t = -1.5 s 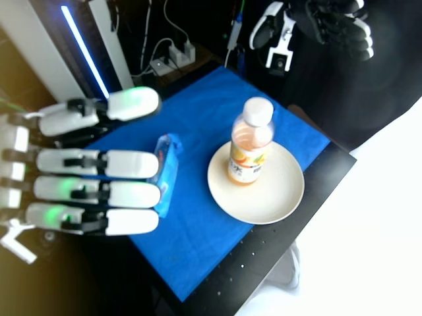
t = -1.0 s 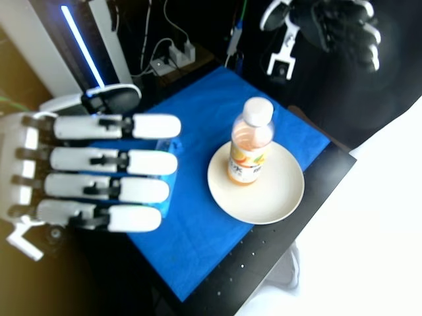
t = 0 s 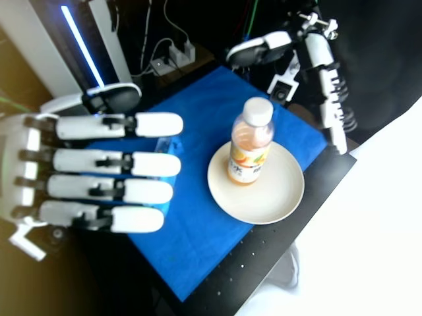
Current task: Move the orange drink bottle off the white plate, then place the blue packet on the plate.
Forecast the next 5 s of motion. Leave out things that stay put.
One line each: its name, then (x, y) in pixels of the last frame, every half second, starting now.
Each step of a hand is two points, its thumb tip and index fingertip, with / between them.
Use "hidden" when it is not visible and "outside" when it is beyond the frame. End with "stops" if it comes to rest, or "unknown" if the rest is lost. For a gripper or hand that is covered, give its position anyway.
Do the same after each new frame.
orange drink bottle: (251, 142) (251, 142) (251, 142) (251, 142) (251, 141) (253, 138) (264, 110) (236, 80) (224, 73) (221, 82) (218, 89)
left robot hand: (140, 95)/(183, 123) (139, 93)/(182, 119) (139, 91)/(181, 115) (138, 89)/(180, 112) (138, 88)/(180, 110) (138, 86)/(181, 106) (138, 86)/(180, 109) (140, 85)/(182, 107) (140, 82)/(183, 104) (139, 78)/(183, 99) (138, 75)/(182, 96)
right robot hand: (228, 61)/(343, 151) (220, 74)/(321, 161) (212, 87)/(299, 171) (209, 103)/(280, 181) (219, 129)/(268, 183) (225, 131)/(248, 165) (234, 108)/(259, 136) (223, 80)/(227, 103) (217, 70)/(213, 95) (215, 72)/(211, 104) (211, 74)/(210, 112)

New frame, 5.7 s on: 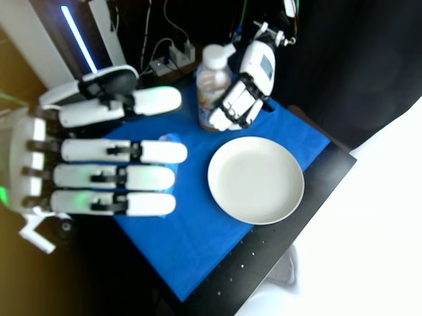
blue snack packet: (162, 175) (162, 175) (162, 175) (162, 175) (162, 175) (162, 175) (162, 175) (161, 176) (161, 172) (170, 164) (204, 157)
left robot hand: (136, 76)/(181, 98) (152, 73)/(197, 82) (177, 67)/(226, 51) (171, 90)/(220, 83) (165, 113)/(215, 114) (157, 138)/(206, 147) (151, 155)/(194, 167) (150, 164)/(180, 172) (151, 163)/(175, 168) (159, 156)/(184, 158) (194, 146)/(220, 145)
right robot hand: (201, 72)/(211, 122) (198, 52)/(225, 106) (201, 41)/(254, 97) (210, 37)/(270, 86) (218, 32)/(287, 75) (224, 31)/(297, 68) (223, 30)/(296, 67) (222, 30)/(293, 70) (221, 31)/(292, 72) (222, 32)/(291, 74) (219, 32)/(286, 77)

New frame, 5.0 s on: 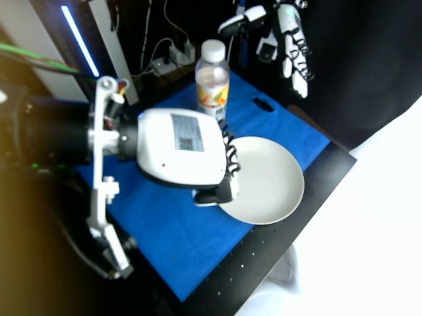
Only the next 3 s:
blue snack packet: (204, 157) (231, 150) (254, 145) (248, 163) (255, 171) (262, 178) (270, 185)
left robot hand: (194, 146)/(220, 145) (220, 138)/(247, 137) (243, 136)/(271, 133) (237, 155)/(264, 155) (245, 151)/(279, 154) (253, 148)/(293, 154) (261, 145)/(307, 153)

